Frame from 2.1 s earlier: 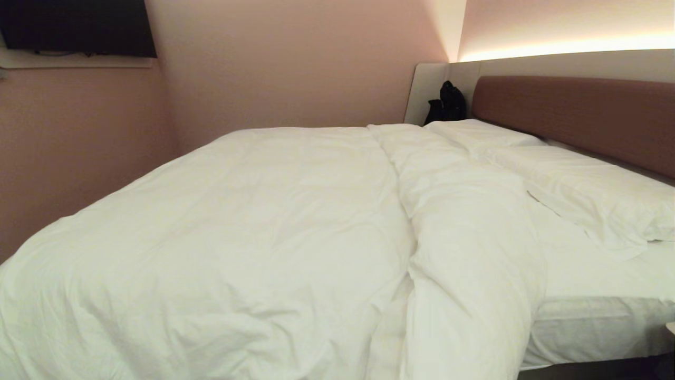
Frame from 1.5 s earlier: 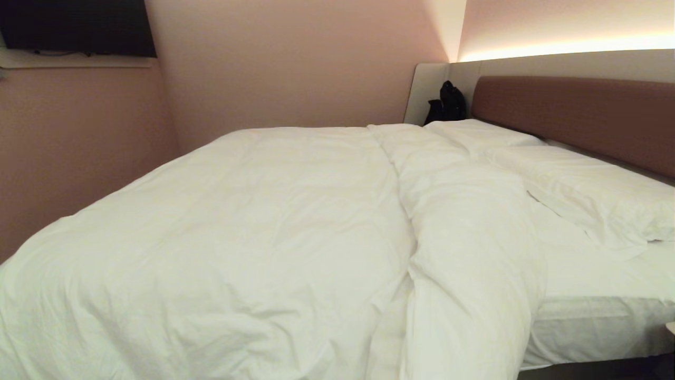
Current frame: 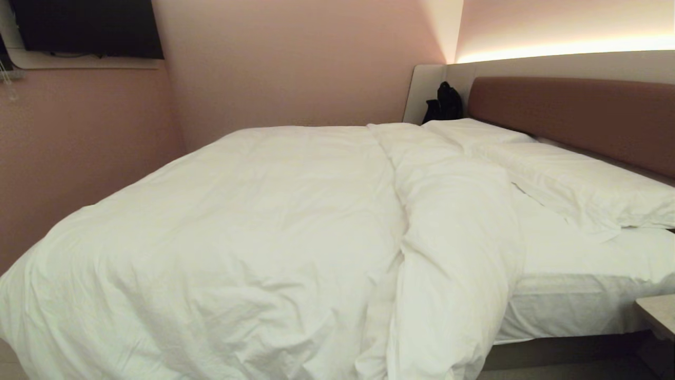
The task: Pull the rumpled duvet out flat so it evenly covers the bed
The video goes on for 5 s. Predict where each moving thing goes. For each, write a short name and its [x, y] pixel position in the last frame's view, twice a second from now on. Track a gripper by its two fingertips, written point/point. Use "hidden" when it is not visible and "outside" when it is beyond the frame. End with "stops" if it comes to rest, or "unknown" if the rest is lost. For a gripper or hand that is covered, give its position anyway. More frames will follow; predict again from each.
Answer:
white duvet: [281, 262] [281, 262] [271, 261] [251, 260] [245, 260] stops
robot's right gripper: outside outside outside outside outside outside outside outside [585, 271]/[585, 271] [498, 213]/[499, 213] [463, 221]/[463, 221]

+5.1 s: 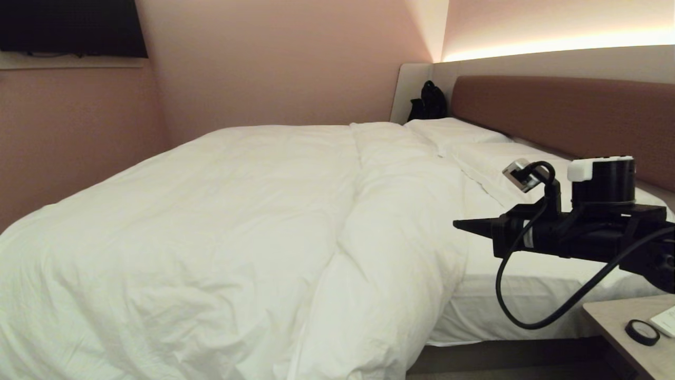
robot's right gripper: [457, 225]/[457, 225] [433, 245]/[433, 245] [425, 256]/[425, 256] [422, 273]/[422, 273] [419, 300]/[426, 288] [408, 367]/[417, 323] outside/[404, 352] outside/[398, 364] outside/[393, 343] [369, 368]/[390, 316] [361, 353]/[387, 309]

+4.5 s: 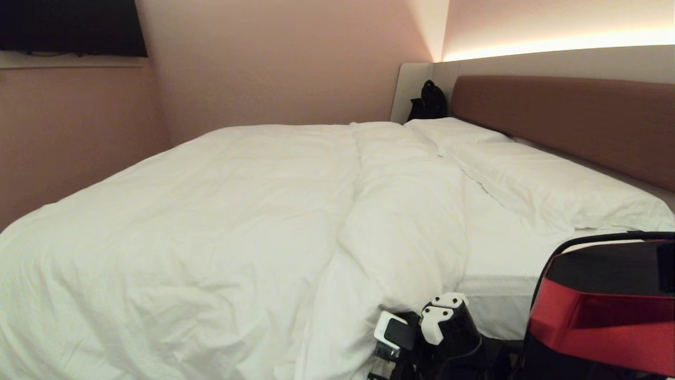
white duvet: [243, 258] [242, 258] [242, 258] [242, 258] [242, 258] [243, 258] [247, 260] [252, 261] [259, 263] [280, 263] [334, 260]
robot's right gripper: [370, 371]/[391, 318] [361, 353]/[387, 309] [360, 353]/[386, 310] [363, 350]/[384, 315] [374, 332]/[374, 331] [379, 333]/[379, 333] [412, 357]/[412, 357] [458, 377]/[458, 377] [454, 329]/[454, 328] [482, 246]/[482, 246] [584, 158]/[585, 158]

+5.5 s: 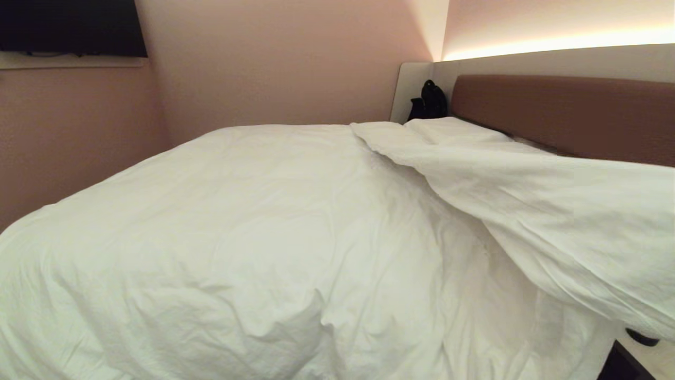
white duvet: [356, 261] [341, 269] [312, 267] [297, 265] stops
robot's right gripper: [666, 175]/[666, 175] [633, 280]/[633, 280] [613, 344]/[627, 330] [596, 373]/[629, 329] [580, 372]/[620, 319] [526, 331]/[576, 295] [454, 252]/[502, 232] [445, 234]/[464, 229] [454, 233]/[455, 233] [447, 226]/[447, 226] [425, 231]/[425, 231]

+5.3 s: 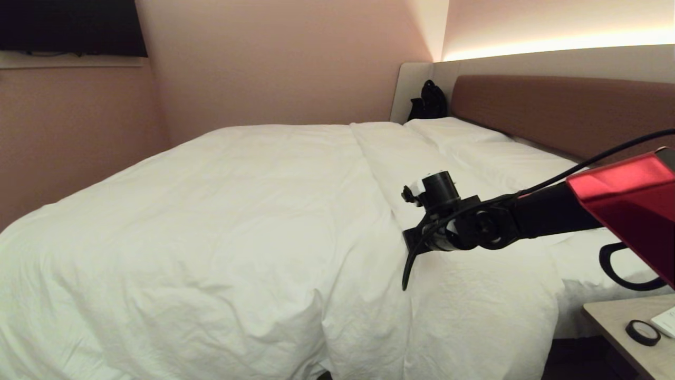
robot's right gripper: [412, 239]/[426, 235] [392, 245]/[422, 236] [394, 253]/[429, 241] [396, 247]/[434, 234] [396, 245]/[435, 231] [400, 246]/[438, 231] [407, 248]/[444, 234] [408, 248]/[446, 234] [417, 246]/[440, 237] [426, 242]/[426, 242] [424, 242]/[424, 242]

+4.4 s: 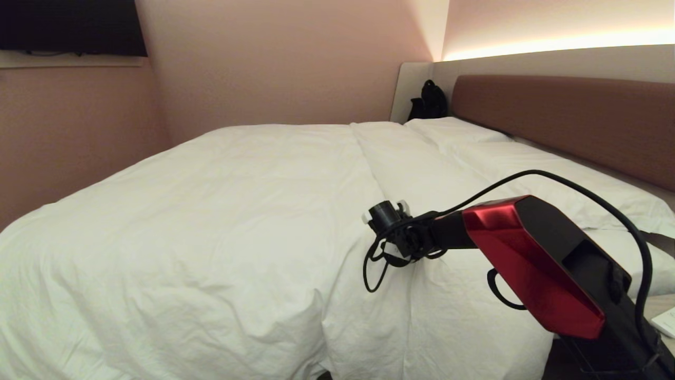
robot's right gripper: [426, 242]/[427, 241] [425, 242]/[425, 242] [415, 240]/[415, 240] [404, 243]/[404, 243] [393, 238]/[393, 238] [384, 210]/[384, 210] [406, 204]/[406, 204] [418, 216]/[418, 216] [423, 231]/[423, 231] [425, 253]/[425, 253] [422, 270]/[422, 270]

